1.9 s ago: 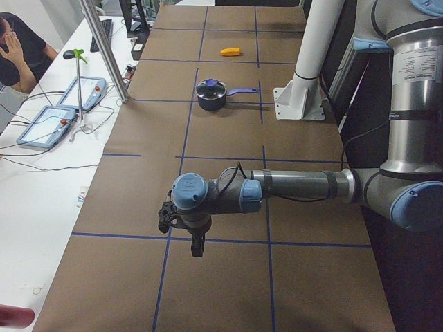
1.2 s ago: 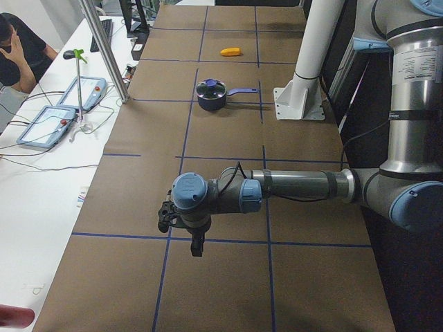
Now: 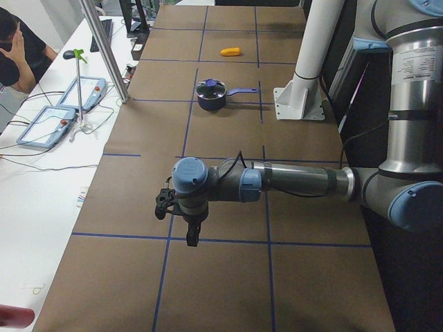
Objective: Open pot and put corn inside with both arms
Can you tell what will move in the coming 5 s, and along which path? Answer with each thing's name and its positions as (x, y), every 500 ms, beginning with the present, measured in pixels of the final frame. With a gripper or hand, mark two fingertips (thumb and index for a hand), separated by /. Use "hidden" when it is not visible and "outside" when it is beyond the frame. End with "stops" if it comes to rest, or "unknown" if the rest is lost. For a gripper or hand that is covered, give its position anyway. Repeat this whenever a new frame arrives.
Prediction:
hand on the left: (0, 49)/(17, 26) (24, 46)/(34, 35) (48, 43)/(52, 44) (52, 41)/(55, 48) (51, 40)/(54, 50) (44, 38)/(47, 45) (23, 30)/(25, 28) (4, 23)/(5, 11) (18, 21)/(20, 14) (33, 19)/(36, 16) (41, 19)/(46, 19)
robot's left gripper: (195, 241)/(200, 216) (196, 199)/(200, 177) (202, 151)/(205, 132) (206, 109)/(208, 94) (212, 88)/(213, 76) (208, 83)/(209, 71) (206, 85)/(207, 74) (207, 89)/(208, 78) (209, 90)/(210, 80) (211, 91)/(212, 80) (212, 90)/(212, 83)

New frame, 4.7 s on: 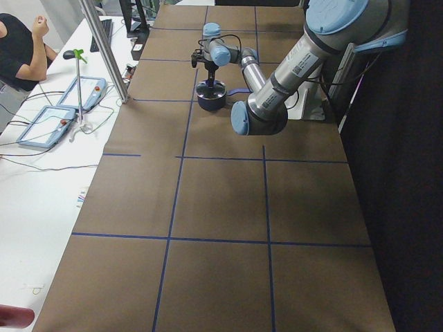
glass lid with blue knob: (211, 89) (211, 86) (212, 83) (207, 86) (208, 94) (210, 103) (211, 112) (211, 120) (211, 127) (211, 132) (211, 134)
hand on the left: (39, 19)/(43, 17) (43, 20)/(48, 20) (48, 21)/(53, 22) (48, 22)/(53, 24) (49, 22)/(54, 24) (50, 22)/(54, 24) (47, 22)/(51, 23) (30, 23)/(32, 21) (12, 24)/(12, 19) (2, 24)/(1, 18) (1, 24)/(2, 17)
robot's left gripper: (211, 91)/(213, 80) (212, 89)/(212, 82) (213, 84)/(213, 77) (208, 86)/(209, 78) (207, 96)/(208, 87) (210, 107)/(211, 99) (212, 115)/(213, 107) (209, 123)/(211, 114) (211, 130)/(212, 121) (211, 134)/(213, 125) (212, 136)/(213, 127)
robot's right gripper: (221, 1)/outside (221, 1)/outside (221, 1)/outside outside (214, 3)/outside (212, 13)/(214, 10) (213, 23)/(216, 20) (216, 38)/(219, 33) (220, 46)/(223, 40) (223, 49)/(225, 43) (225, 51)/(227, 45)

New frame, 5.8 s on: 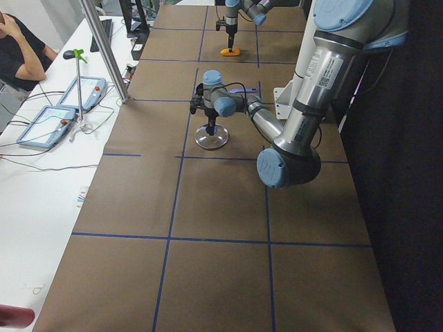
yellow corn cob: (230, 52) (230, 51) (230, 51) (230, 50) (222, 47) (217, 54) (212, 63) (210, 73) (210, 82) (211, 89) (212, 95)
robot's left gripper: (212, 136)/(213, 125) (212, 136)/(214, 123) (211, 136)/(213, 123) (212, 130)/(214, 117) (207, 129)/(208, 115) (201, 139)/(201, 123) (188, 161)/(192, 145) (183, 191)/(190, 172) (186, 216)/(195, 195) (196, 237)/(204, 214) (203, 251)/(209, 227)
robot's right gripper: (231, 54)/(232, 47) (232, 55)/(234, 48) (232, 56)/(233, 50) (232, 54)/(232, 51) (225, 49)/(225, 47) (215, 52)/(216, 49) (212, 65)/(213, 62) (213, 79)/(214, 76) (210, 85)/(211, 81) (208, 82)/(211, 76) (206, 62)/(209, 56)

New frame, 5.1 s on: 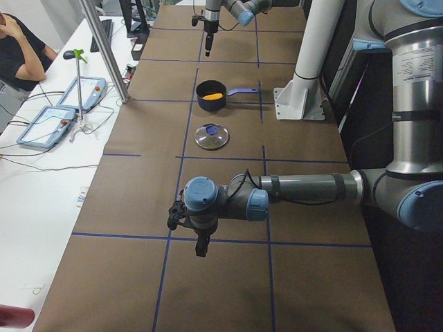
hand on the left: (0, 26)/(3, 16) (0, 25)/(3, 16) (0, 25)/(3, 16) (1, 25)/(4, 17) (1, 26)/(5, 18) (27, 36)/(32, 30) (58, 49)/(63, 45) (79, 56)/(84, 53) (82, 56)/(84, 48) stops
robot's right gripper: (206, 57)/(208, 51) (205, 36)/(204, 30) (209, 23)/(207, 18) (214, 14)/(212, 9) (219, 4)/outside (224, 3)/outside stops

